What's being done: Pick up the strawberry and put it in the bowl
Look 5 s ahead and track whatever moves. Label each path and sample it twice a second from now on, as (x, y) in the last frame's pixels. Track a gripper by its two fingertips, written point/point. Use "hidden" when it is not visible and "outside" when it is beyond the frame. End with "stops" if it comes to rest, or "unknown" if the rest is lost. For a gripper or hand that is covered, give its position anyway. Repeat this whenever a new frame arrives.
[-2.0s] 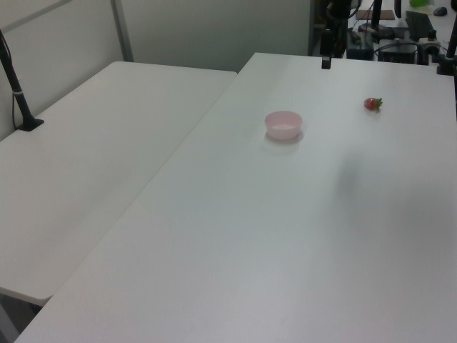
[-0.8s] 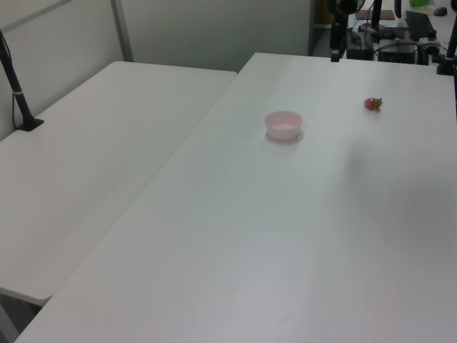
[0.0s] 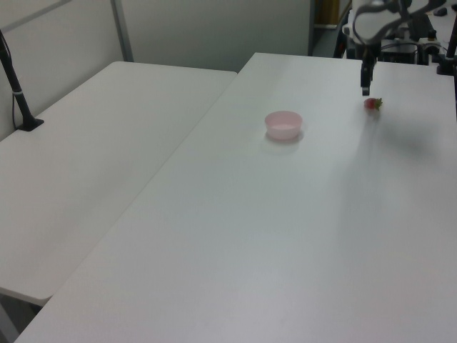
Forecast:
red strawberry: (373, 104) (373, 104) (373, 104) (364, 79) (327, 99) (305, 114) (293, 113) stops
gripper: (370, 82)/(366, 96) (377, 97)/(368, 109) (378, 103)/(374, 109) (370, 84)/(366, 89) (329, 67)/(324, 73) (310, 80)/(304, 88) (326, 82)/(324, 91) (304, 87)/(309, 99) (290, 94)/(300, 107) (288, 103)/(298, 115) (290, 109)/(297, 116)

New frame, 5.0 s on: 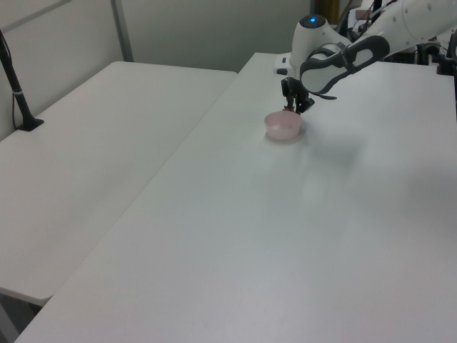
red strawberry: (290, 114) (290, 114) (285, 114) (284, 114) (280, 116) (281, 114) (279, 119) (279, 121) (279, 122) (281, 117) (282, 105)
pink bowl: (283, 125) (283, 125) (283, 125) (283, 125) (283, 126) (279, 129) (272, 137) stops
gripper: (290, 109)/(297, 116) (290, 110)/(296, 116) (291, 110)/(295, 114) (285, 99)/(295, 112) (288, 104)/(292, 117) (287, 108)/(287, 120) (280, 115)/(280, 129) (275, 111)/(273, 126) (275, 117)/(274, 128) (277, 120)/(277, 127) (281, 92)/(280, 99)

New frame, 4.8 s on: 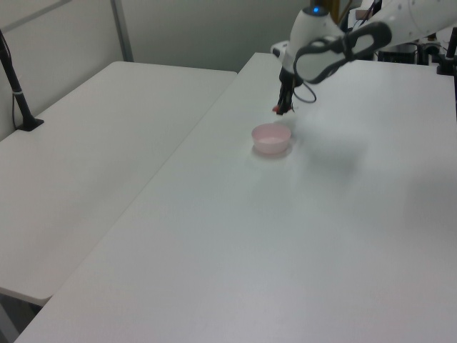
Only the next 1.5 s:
red strawberry: (283, 109) (279, 97) (276, 122) (273, 137)
gripper: (280, 108)/(280, 116) (277, 93)/(277, 100) (271, 124)/(273, 132) (279, 104)/(277, 120)

